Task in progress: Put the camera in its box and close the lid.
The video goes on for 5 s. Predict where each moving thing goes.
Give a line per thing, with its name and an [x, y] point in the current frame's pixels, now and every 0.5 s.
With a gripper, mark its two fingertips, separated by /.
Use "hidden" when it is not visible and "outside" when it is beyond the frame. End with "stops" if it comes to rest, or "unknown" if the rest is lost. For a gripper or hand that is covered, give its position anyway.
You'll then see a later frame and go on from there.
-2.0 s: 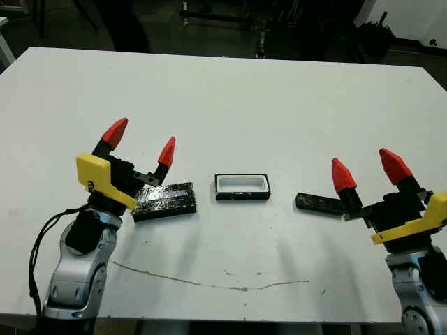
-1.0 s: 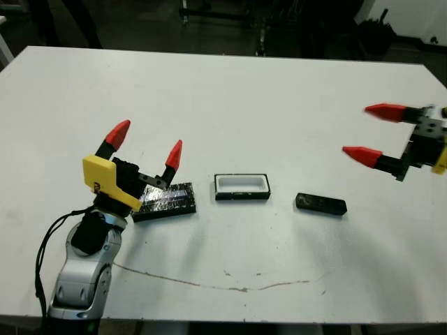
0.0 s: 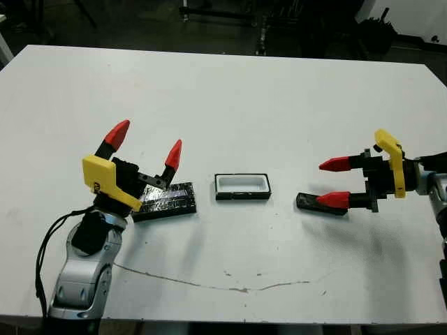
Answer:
small black camera: [321, 204] [321, 204] [321, 201] [321, 198] [318, 188] [315, 178] [305, 156] [281, 144] [256, 146] [242, 153] [238, 160]
right gripper: [316, 200]/[319, 167] [312, 209]/[313, 177] [309, 207]/[312, 180] [307, 202]/[312, 182] [307, 191]/[312, 173] [307, 179]/[312, 165] [300, 156]/[304, 143] [277, 144]/[281, 131] [251, 147]/[254, 133] [237, 154]/[238, 140] [232, 162]/[232, 148]

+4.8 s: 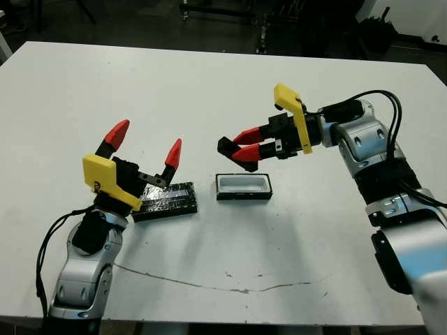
small black camera: [237, 154] [238, 170] [240, 174] [242, 178] [244, 181] stops
left gripper: [129, 119]/[180, 138] [129, 119]/[180, 138] [129, 120]/[181, 138] [130, 120]/[181, 138] [130, 120]/[182, 138] [129, 120]/[182, 138] [130, 120]/[182, 139] [130, 120]/[182, 139] [138, 119]/[179, 150] [152, 117]/[174, 167] [162, 144]/[174, 188]
right gripper: [232, 156]/[233, 142] [231, 171]/[232, 158] [233, 176]/[233, 163] [235, 181]/[234, 168] [236, 185]/[235, 172] [238, 188]/[237, 175] [246, 187]/[245, 168] [254, 165]/[259, 131] [289, 161]/[303, 133] [344, 176]/[366, 172] [354, 173]/[365, 170]

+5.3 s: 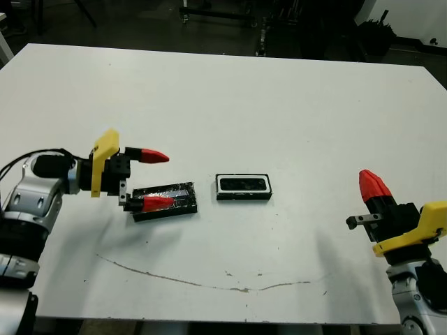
glossy black box lid: [164, 202] [164, 202] [164, 202] [164, 202] [164, 202] [165, 198] [169, 189] [196, 170] [214, 177] [217, 181] [217, 181]
left gripper: [169, 160]/[174, 201] [171, 170]/[174, 214] [168, 178]/[170, 221] [163, 183]/[167, 221] [160, 186]/[165, 217] [156, 187]/[163, 213] [159, 179]/[168, 204] [183, 161]/[194, 186] [202, 168]/[213, 192] [205, 172]/[214, 198] [206, 169]/[211, 196]

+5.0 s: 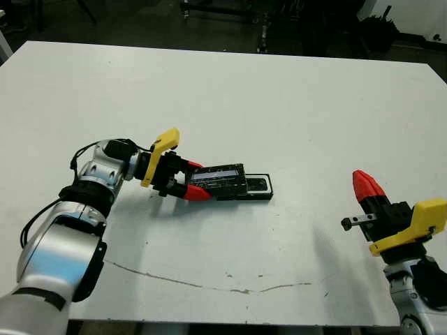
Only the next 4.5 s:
glossy black box lid: [217, 181] [227, 183] [235, 184] [242, 185] [249, 185] [253, 187] [251, 188] [247, 186] stops
left gripper: [206, 169]/[211, 196] [216, 172]/[222, 199] [225, 173]/[231, 201] [232, 173]/[237, 202] [238, 173]/[243, 202] [248, 173]/[253, 205] [257, 169]/[263, 204] [252, 149]/[264, 182] [225, 104]/[246, 130] [162, 101]/[196, 117]

